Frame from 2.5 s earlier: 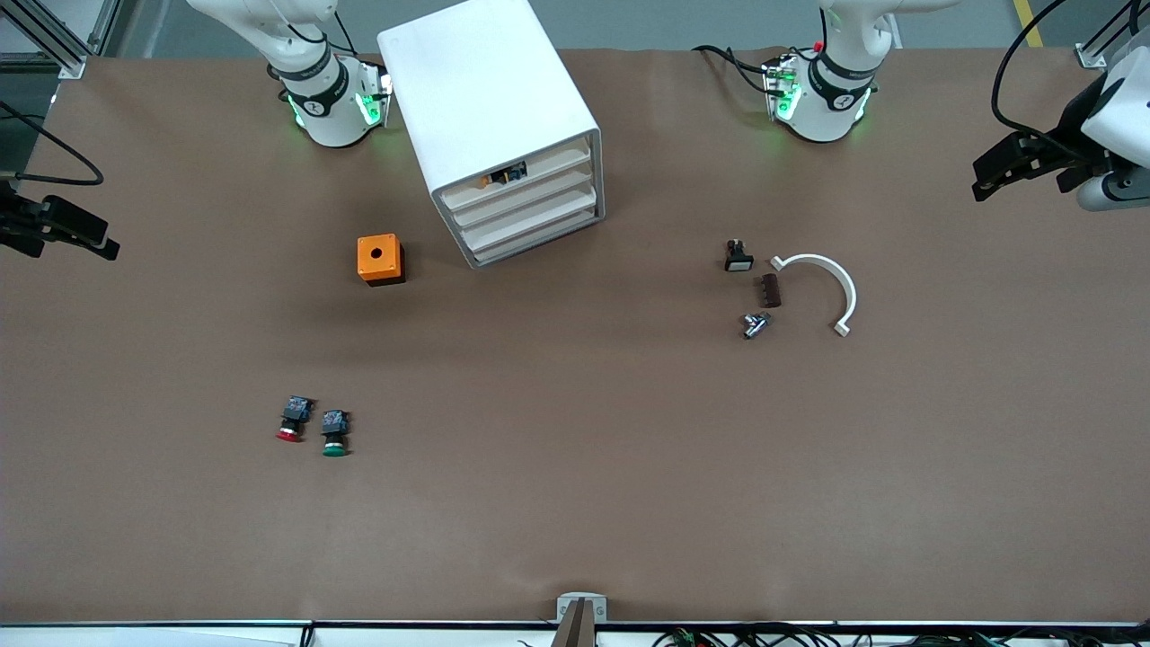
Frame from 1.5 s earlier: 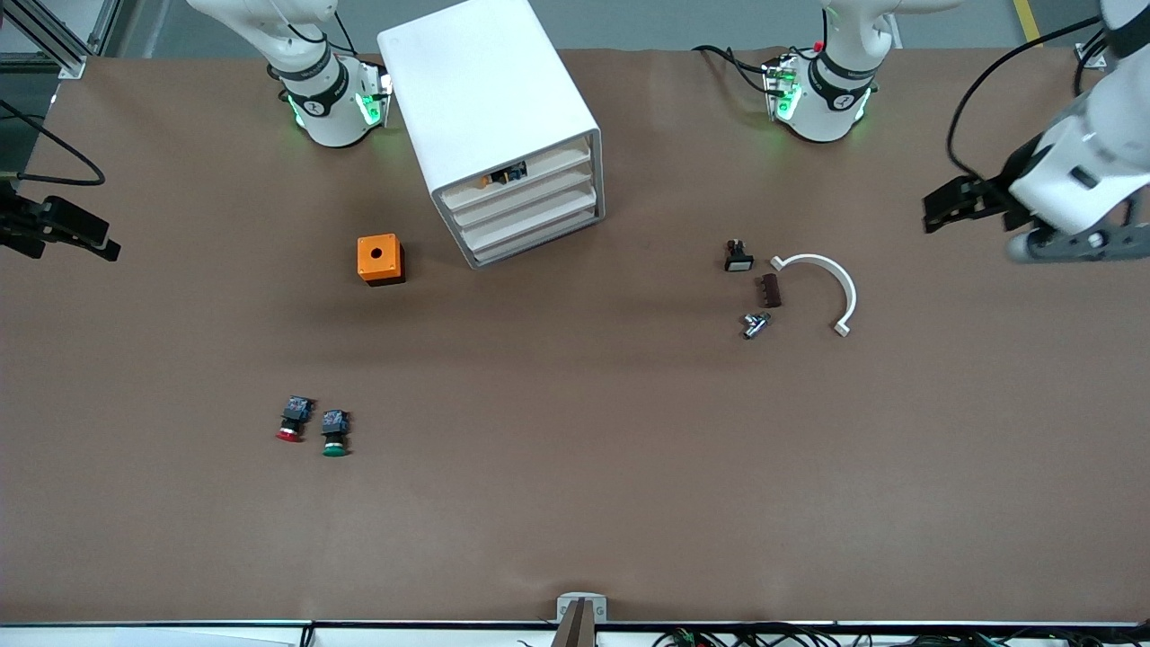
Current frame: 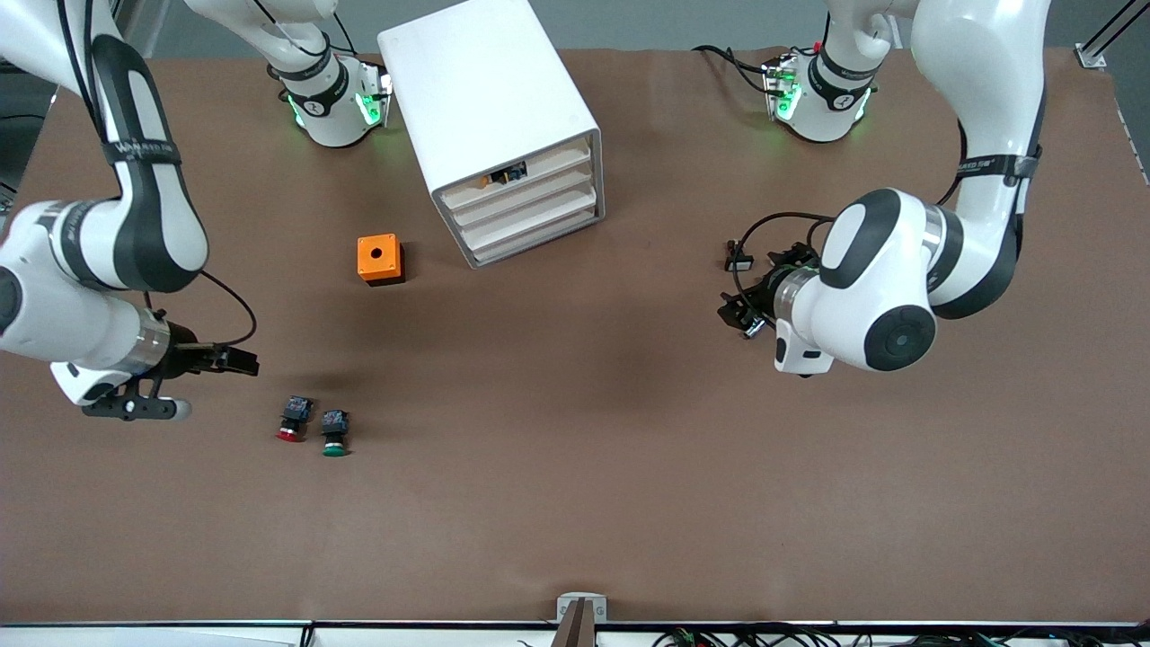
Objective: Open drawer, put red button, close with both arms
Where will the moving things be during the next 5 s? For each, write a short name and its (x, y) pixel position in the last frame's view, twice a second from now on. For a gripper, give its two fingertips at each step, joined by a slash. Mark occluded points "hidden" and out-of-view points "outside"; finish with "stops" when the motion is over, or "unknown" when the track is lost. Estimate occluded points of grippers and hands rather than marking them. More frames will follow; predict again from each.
red push button: (295, 419) (295, 419) (295, 419) (295, 419) (294, 421) (280, 426) (287, 408) (313, 376) (361, 336) (429, 306) (499, 276)
white drawer: (501, 149) (501, 149) (501, 149) (501, 149) (501, 149) (501, 149) (501, 149) (535, 217) stops
robot's left gripper: (725, 294)/(768, 255) (667, 277)/(698, 233) (620, 256)/(638, 213) (586, 245)/(586, 211) (548, 222)/(539, 200) (534, 204)/(526, 187) (529, 202)/(527, 197) (563, 264)/(561, 258) (575, 289)/(570, 268) (666, 355)/(666, 310) (710, 367)/(722, 315)
robot's right gripper: (202, 368)/(254, 370) (236, 393)/(283, 399) (260, 399)/(302, 408) (272, 398)/(309, 407) (292, 401)/(310, 405) (278, 406)/(298, 409) (287, 384)/(308, 388) (315, 348)/(337, 356) (365, 307)/(386, 319) (451, 257)/(469, 273) (518, 242)/(531, 261)

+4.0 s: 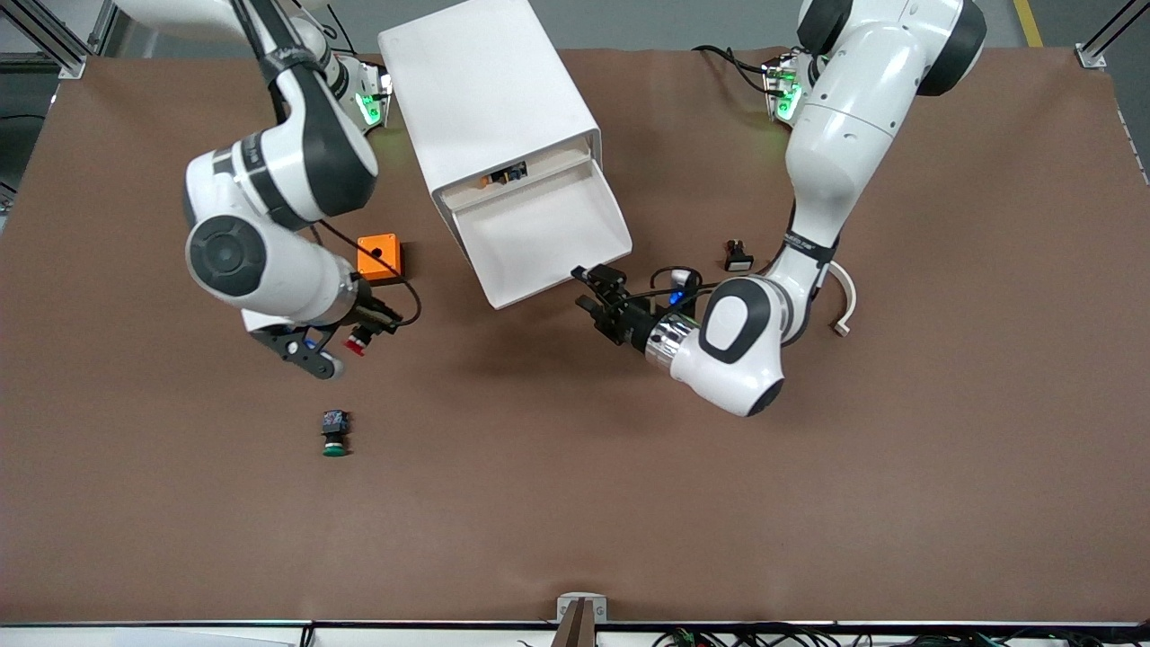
red push button: (365, 332) (435, 303) (505, 274) (539, 268) stops
robot's left gripper: (577, 294)/(573, 270) (674, 358)/(674, 312) (712, 367)/(725, 315) (782, 373)/(819, 329) (828, 359)/(885, 335) (856, 351)/(918, 331) (888, 332)/(955, 316) (884, 322)/(950, 306) (851, 338)/(913, 321) (762, 348)/(814, 324) (659, 337)/(705, 310)
robot's right gripper: (371, 303)/(391, 315) (458, 253)/(476, 269) (523, 243)/(536, 262) (554, 250)/(564, 269) (552, 239)/(569, 275) (478, 284)/(512, 323) (336, 326)/(385, 354) (186, 338)/(249, 348) (86, 318)/(156, 320) (88, 310)/(158, 313) (89, 304)/(159, 306)

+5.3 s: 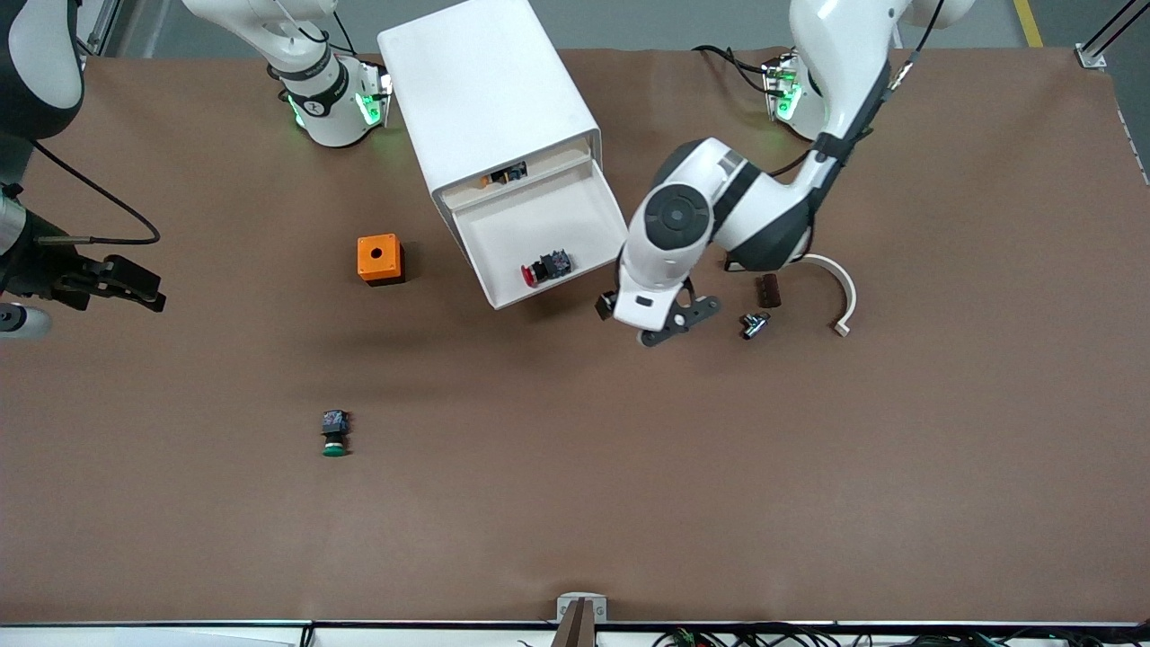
red push button: (546, 268) (541, 261) (520, 215) (513, 202) stops
white drawer: (537, 225) (534, 216) (508, 164) (502, 150) stops
robot's left gripper: (615, 310)/(660, 285) (570, 277)/(614, 255) (535, 237)/(578, 215) (526, 223)/(567, 201) (560, 283)/(602, 256) (720, 368)/(760, 329) (866, 360)/(916, 324) (975, 283)/(1039, 253) (969, 250)/(1037, 221) (977, 248)/(1046, 221) (1000, 213)/(1075, 191)

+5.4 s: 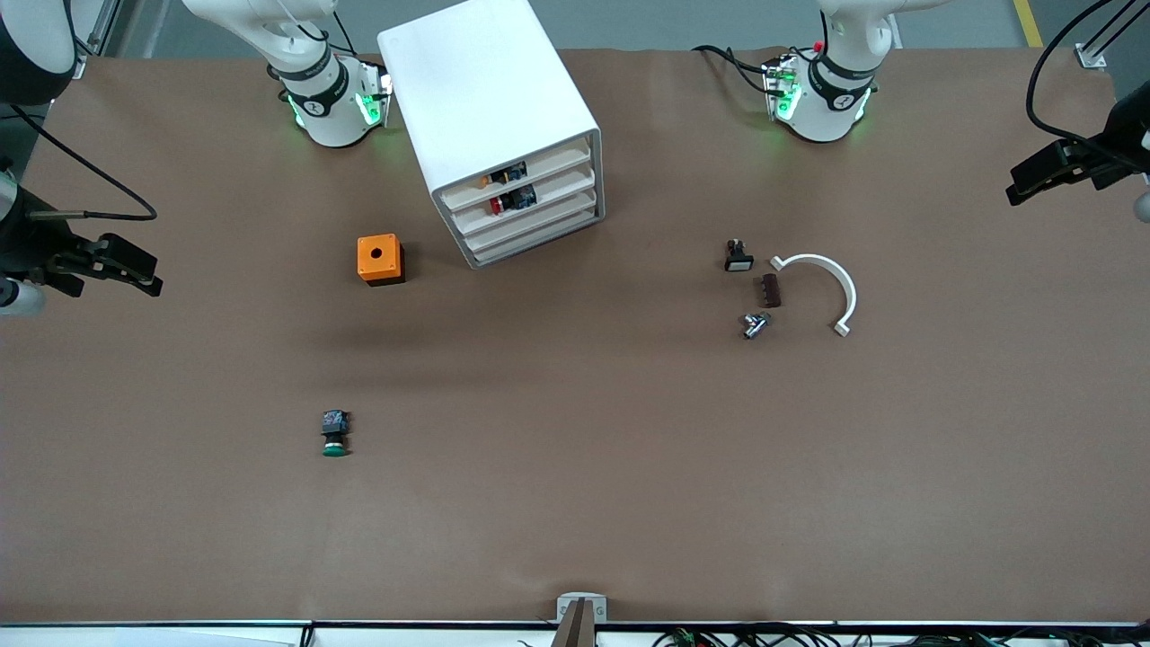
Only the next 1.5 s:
robot's left gripper: (1012, 197)/(1090, 181) (971, 191)/(1048, 180) stops

